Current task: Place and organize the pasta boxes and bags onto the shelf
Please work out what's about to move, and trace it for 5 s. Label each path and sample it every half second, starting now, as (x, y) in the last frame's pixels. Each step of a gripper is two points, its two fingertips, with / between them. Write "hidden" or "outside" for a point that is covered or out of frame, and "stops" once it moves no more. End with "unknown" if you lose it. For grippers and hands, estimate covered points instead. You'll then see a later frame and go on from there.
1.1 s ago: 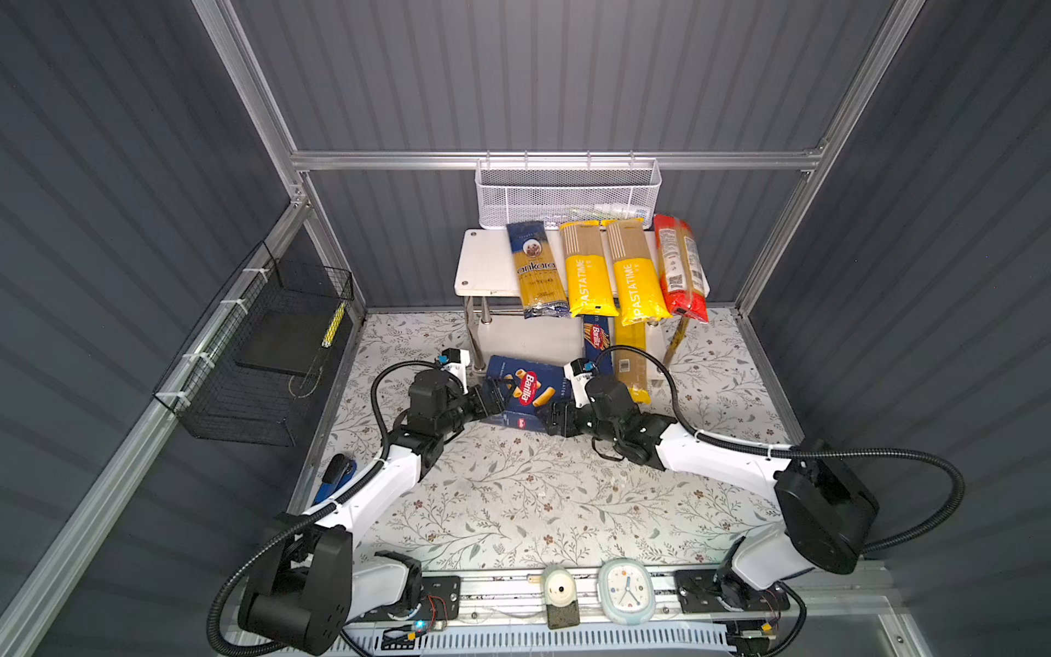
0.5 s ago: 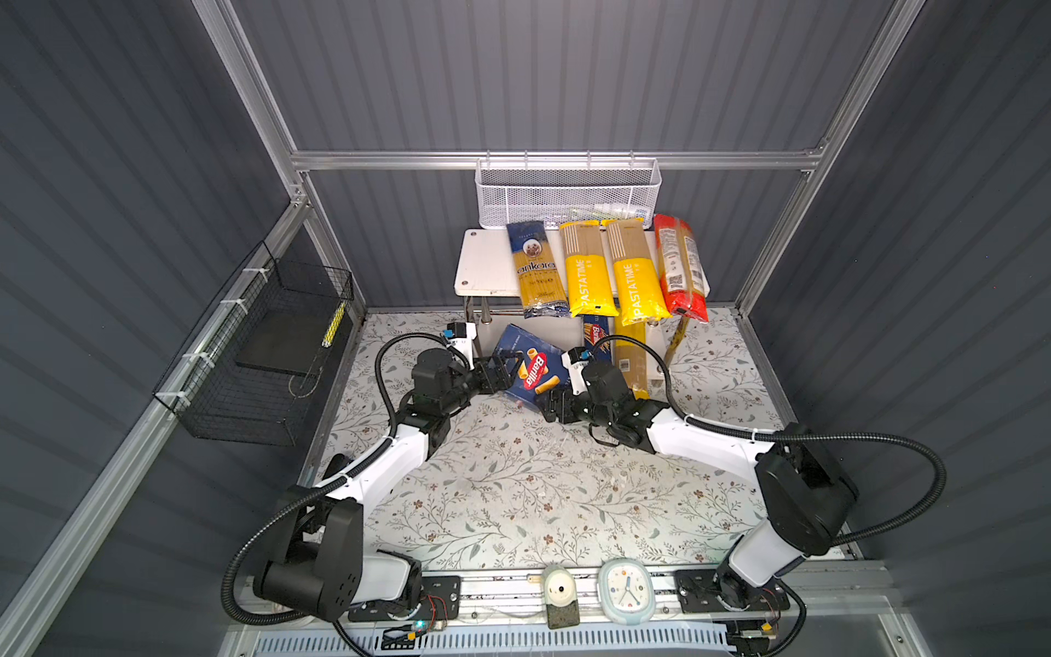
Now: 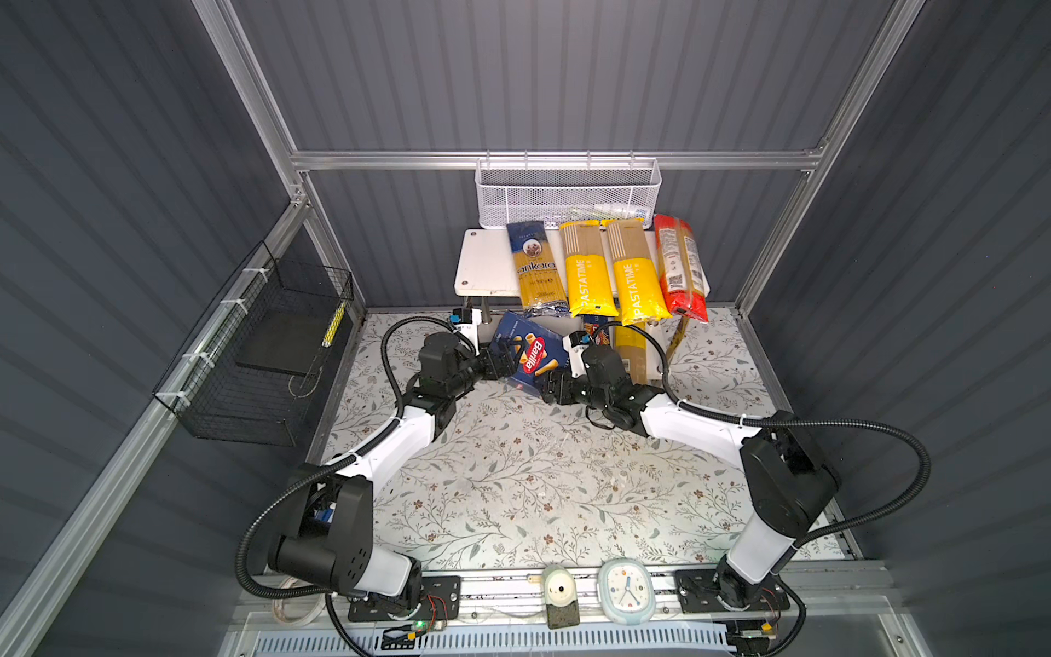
left gripper: (517, 345)/(512, 371) (516, 348)/(514, 372) (517, 351)/(517, 373) (521, 353)/(519, 374) (511, 355)/(509, 377) (496, 386)/(492, 415) (470, 416)/(471, 447) (465, 422)/(468, 453) (465, 422)/(466, 453) (451, 413)/(458, 442) (431, 406)/(441, 432)
right gripper: (539, 378)/(545, 401) (551, 366)/(553, 389) (560, 358)/(559, 380) (563, 353)/(562, 374) (569, 364)/(568, 387) (536, 399)/(554, 423) (512, 404)/(535, 425) (504, 397)/(527, 417) (502, 383)/(524, 402) (523, 395)/(544, 418) (613, 395)/(618, 422)

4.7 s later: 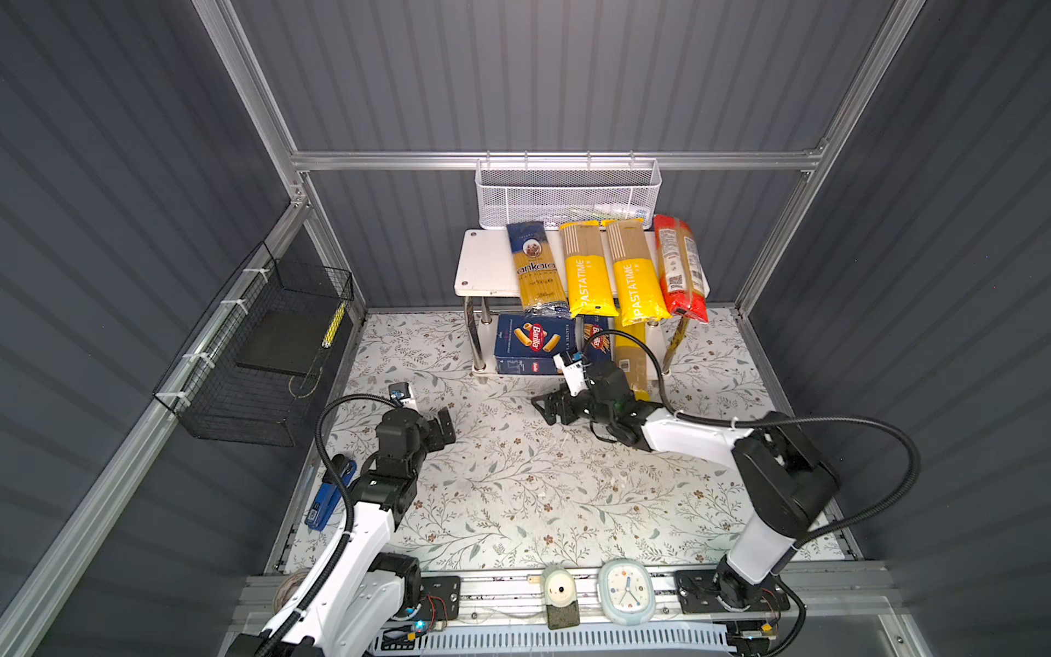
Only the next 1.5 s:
left gripper: (447, 411)/(455, 439) (424, 404)/(434, 429) (434, 407)/(441, 435) (448, 395)/(453, 422)
right gripper: (530, 399)/(550, 424) (654, 393)/(652, 420) (675, 405)/(670, 428) (685, 391)/(677, 418)

